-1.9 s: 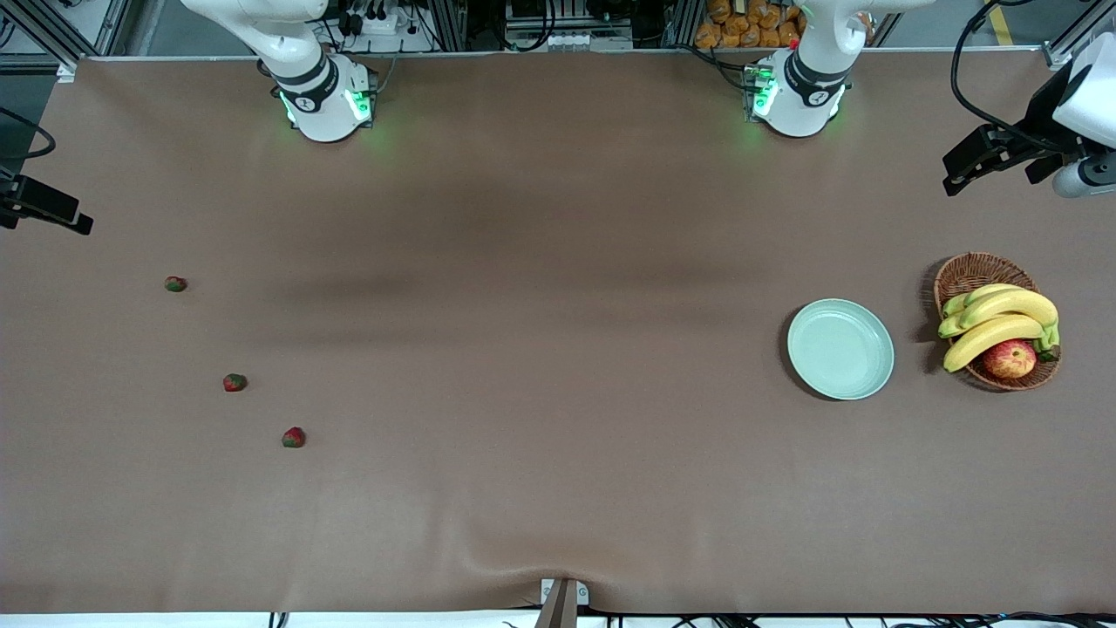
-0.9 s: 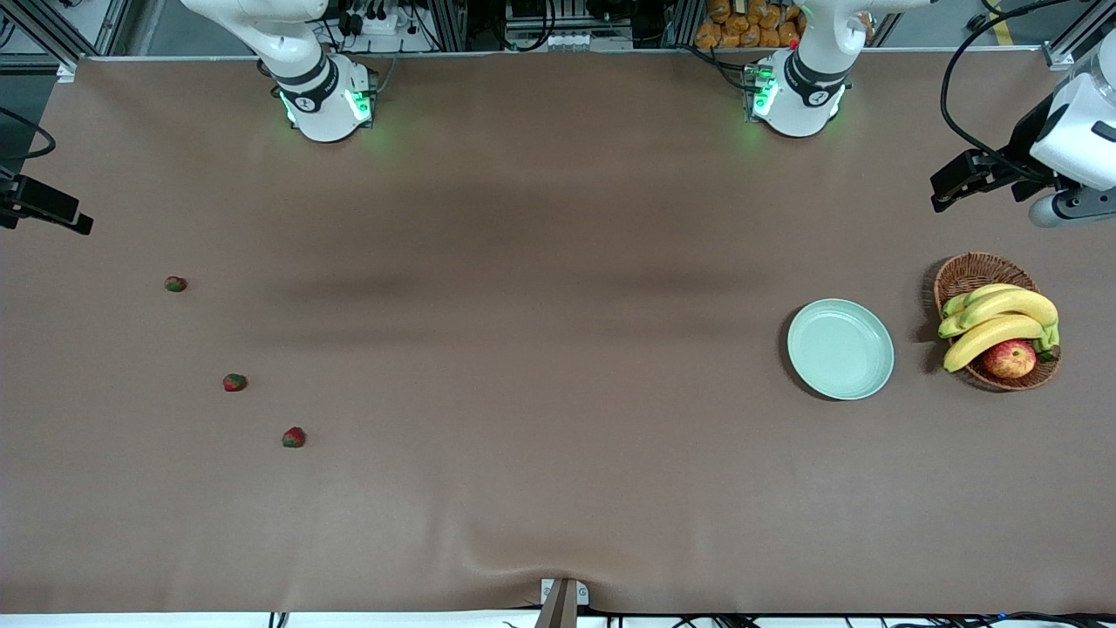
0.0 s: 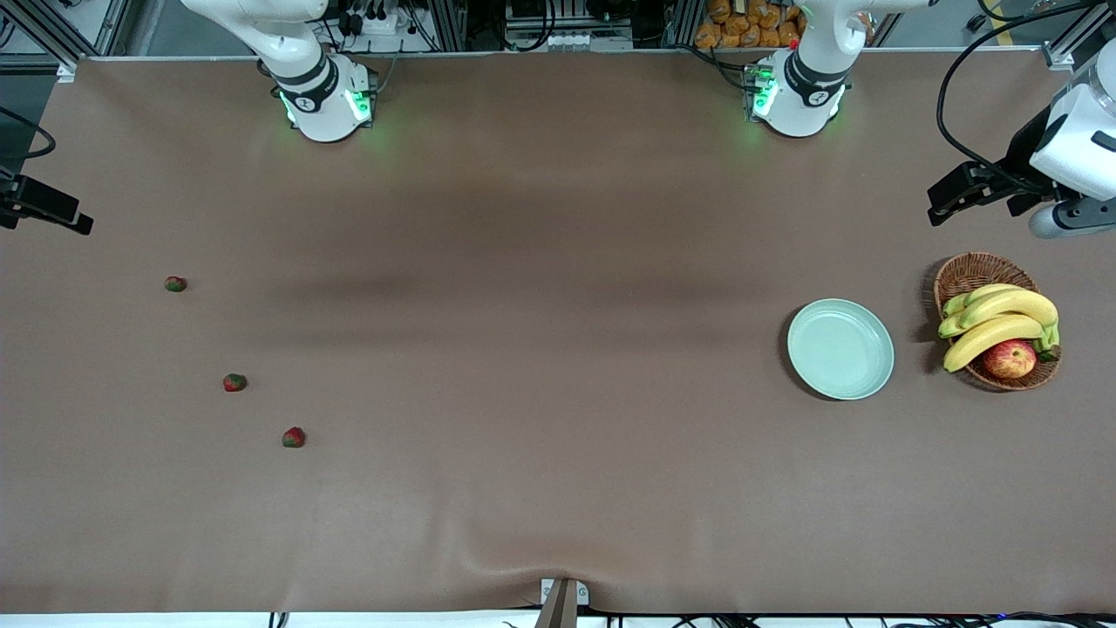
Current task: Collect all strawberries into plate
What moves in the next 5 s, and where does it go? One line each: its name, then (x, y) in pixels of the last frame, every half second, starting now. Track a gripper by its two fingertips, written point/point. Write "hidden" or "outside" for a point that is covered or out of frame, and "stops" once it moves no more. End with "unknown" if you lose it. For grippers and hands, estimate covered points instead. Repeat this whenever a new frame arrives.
robot's left gripper: (935, 221)/(1007, 211) (934, 226)/(1007, 217) (941, 250)/(1012, 239) (934, 265)/(1002, 255) (935, 264)/(1004, 254) (930, 263)/(1000, 255) (929, 262)/(999, 255) (931, 262)/(1001, 254) (932, 264)/(1002, 255) (928, 265)/(998, 257) (912, 268)/(981, 262)
robot's right gripper: (20, 222)/(88, 227) (19, 222)/(87, 227) (37, 233)/(103, 238) (22, 231)/(75, 247) (45, 232)/(88, 253) (98, 252)/(140, 263) (124, 268)/(168, 273) (140, 280)/(184, 283) (146, 276)/(189, 277) (151, 279)/(185, 280) (153, 283)/(186, 283)

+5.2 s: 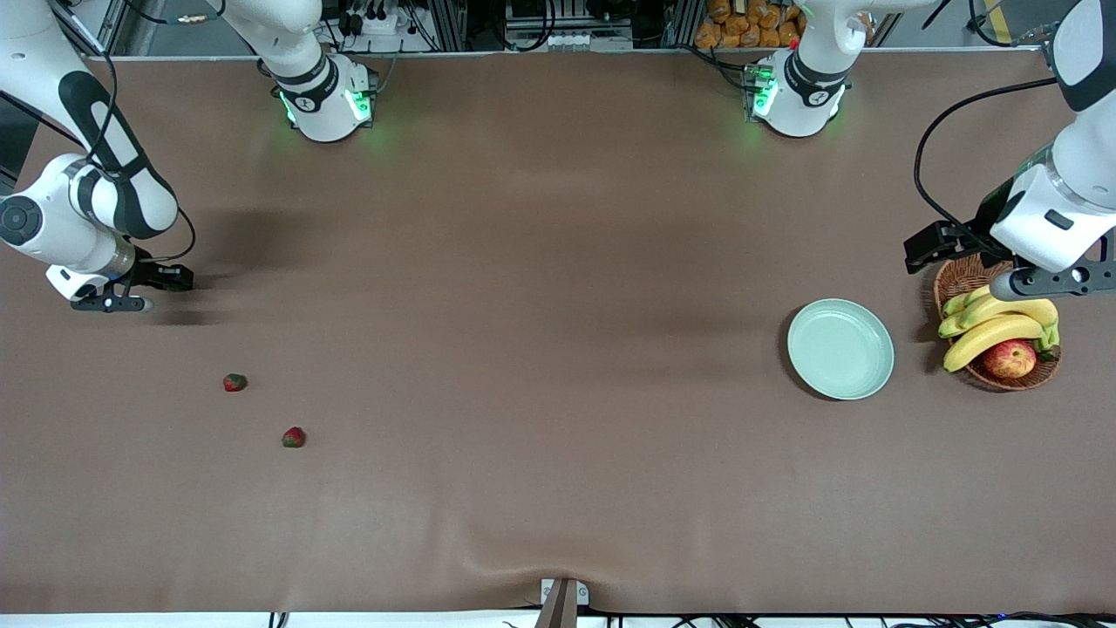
robot's left gripper: (911, 268)/(980, 262) (899, 266)/(969, 262) (883, 274)/(950, 271) (872, 285)/(938, 282) (833, 312)/(894, 307) (829, 315)/(890, 310) (824, 323)/(884, 318) (818, 332)/(877, 327) (813, 340)/(871, 335) (796, 349)/(852, 344) (767, 349)/(822, 341)
robot's right gripper: (159, 284)/(187, 284) (162, 283)/(187, 284) (162, 280)/(178, 280) (174, 308)/(192, 305) (256, 344)/(274, 339) (402, 342)/(419, 335) (545, 321)/(559, 311) (595, 310)/(612, 296) (571, 339)/(608, 312) (437, 388)/(484, 372) (308, 417)/(356, 416)

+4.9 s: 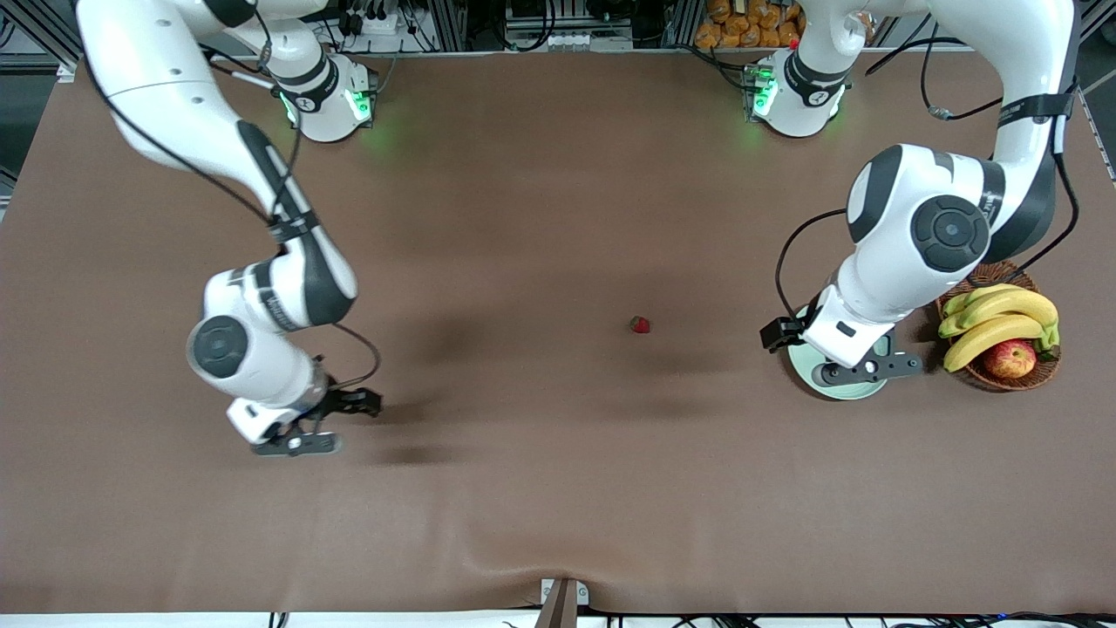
red strawberry: hidden (293, 436) (293, 436) (293, 436) (293, 436) (293, 436) (307, 436) (345, 435) (408, 420) hidden (581, 349)
robot's left gripper: (772, 349)/(827, 341) (728, 345)/(781, 333) (674, 350)/(722, 330) (637, 345)/(668, 308) (620, 329)/(636, 287) (629, 342)/(641, 300) (627, 351)/(638, 310) (626, 350)/(637, 312) (632, 347)/(636, 333) (726, 358)/(733, 343) (814, 352)/(823, 339)
robot's right gripper: (320, 415)/(369, 413) (266, 421)/(314, 423) (268, 427)/(314, 430) (268, 426)/(311, 435) (274, 430)/(312, 439) (284, 432)/(307, 438) (286, 439)/(301, 443) (334, 434)/(350, 435) (407, 418)/(422, 416) (496, 383)/(511, 378) (571, 349)/(586, 344)

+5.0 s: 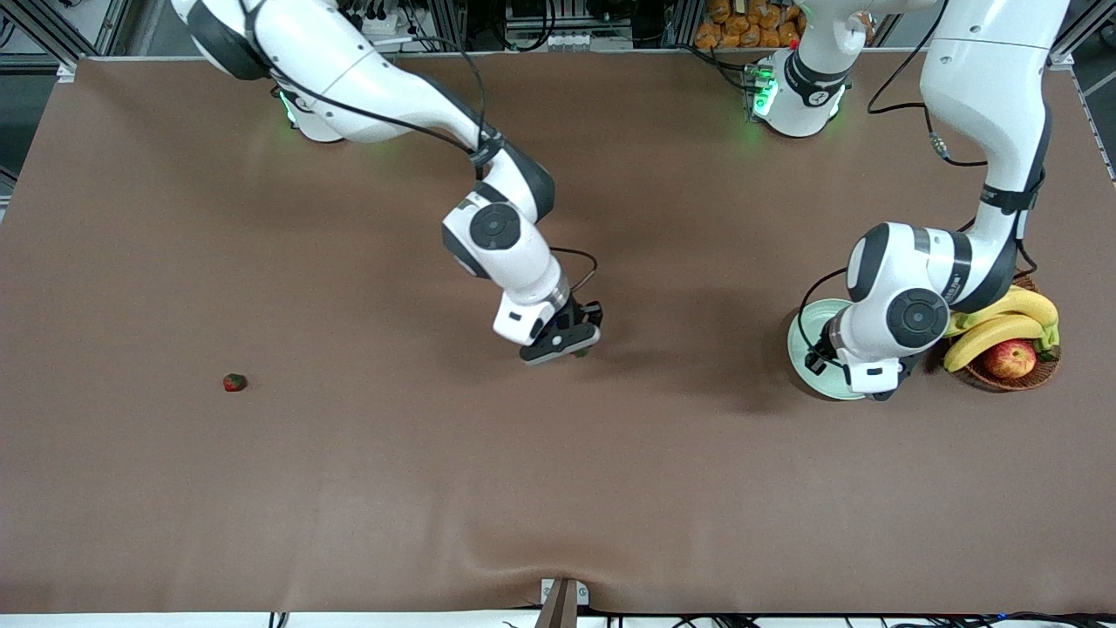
red strawberry: (581, 349) (616, 340) (616, 348) (620, 347) (623, 347) hidden hidden hidden hidden hidden hidden
robot's left gripper: (814, 352)/(823, 339) (831, 342)/(842, 330) (837, 360)/(869, 328) (779, 375)/(813, 341) (679, 361)/(707, 321) (619, 350)/(649, 313) (591, 331)/(634, 317) (597, 337)/(637, 334) (596, 345)/(629, 343) (604, 349)/(625, 347) (645, 355)/(661, 352)
robot's right gripper: (571, 349)/(586, 344) (614, 341)/(628, 337) (599, 358)/(638, 348) (497, 400)/(546, 400) (306, 424)/(360, 425) (210, 393)/(259, 402) (222, 376)/(266, 386) (199, 368)/(239, 381) (211, 368)/(248, 382) (217, 371)/(248, 383) (224, 381)/(237, 386)

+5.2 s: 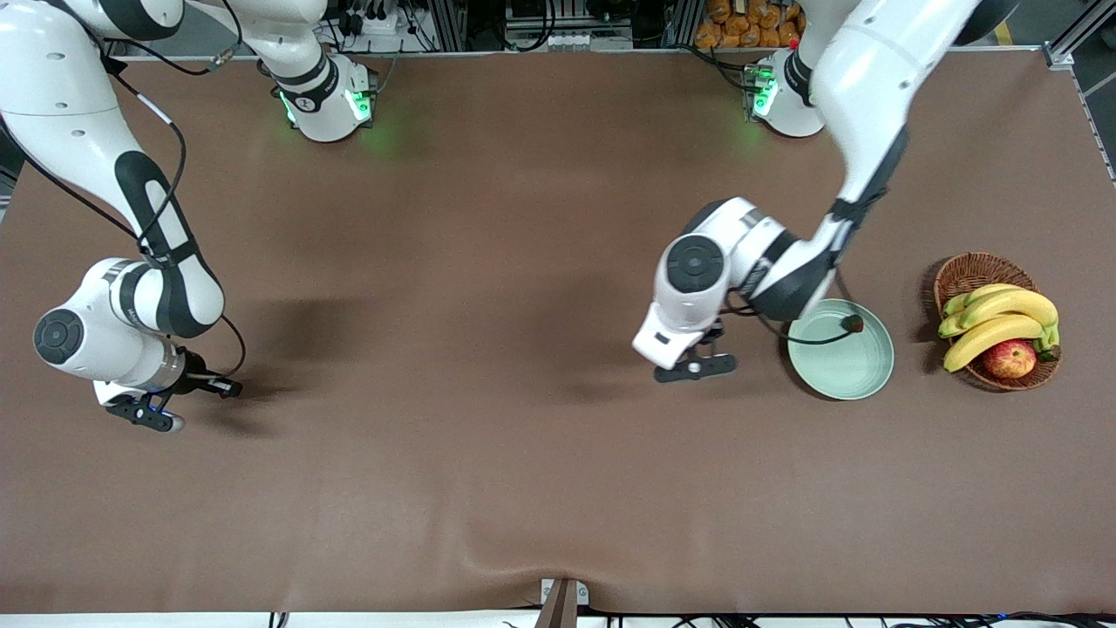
red strawberry: (228, 391) (258, 400) (368, 400) (475, 394) (555, 356) (578, 338) (571, 348) (567, 356) stops
robot's left gripper: (672, 350)/(689, 347) (799, 331)/(817, 329) (826, 336)/(849, 334) (829, 349)/(880, 344) (815, 343)/(867, 335) (755, 333)/(803, 320) (701, 323)/(746, 306) (661, 319)/(705, 300) (606, 313)/(650, 295) (575, 329)/(618, 311) (563, 357)/(596, 328)
robot's right gripper: (222, 385)/(236, 390) (249, 398)/(264, 398) (350, 413)/(366, 408) (472, 400)/(487, 391) (560, 355)/(573, 345) (571, 341)/(585, 332) (522, 379)/(564, 358) (412, 388)/(463, 376) (314, 357)/(370, 353) (196, 312)/(257, 308) (114, 263)/(180, 256)

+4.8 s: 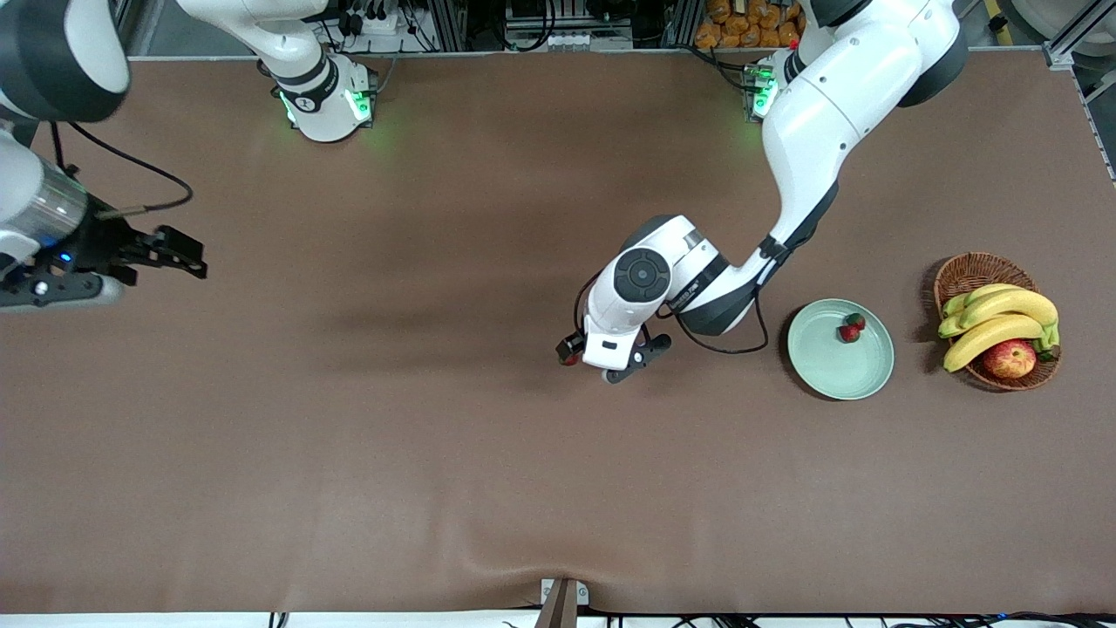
red strawberry: (567, 356) hidden hidden hidden hidden hidden hidden hidden hidden hidden (834, 338)
robot's left gripper: (570, 351)/(608, 326) (552, 365)/(575, 330) (557, 366)/(576, 333) (559, 361)/(574, 336) (560, 360)/(568, 348) (594, 366)/(601, 351) (686, 341)/(694, 326) (774, 323)/(783, 309) (806, 322)/(818, 310) (821, 338)/(835, 327) (821, 361)/(857, 334)
robot's right gripper: (138, 279)/(202, 272) (93, 231)/(159, 227) (86, 218)/(152, 219) (74, 217)/(140, 219) (66, 210)/(134, 212) (59, 208)/(125, 212) (52, 208)/(120, 212) (51, 203)/(119, 206) (59, 195)/(125, 198) stops

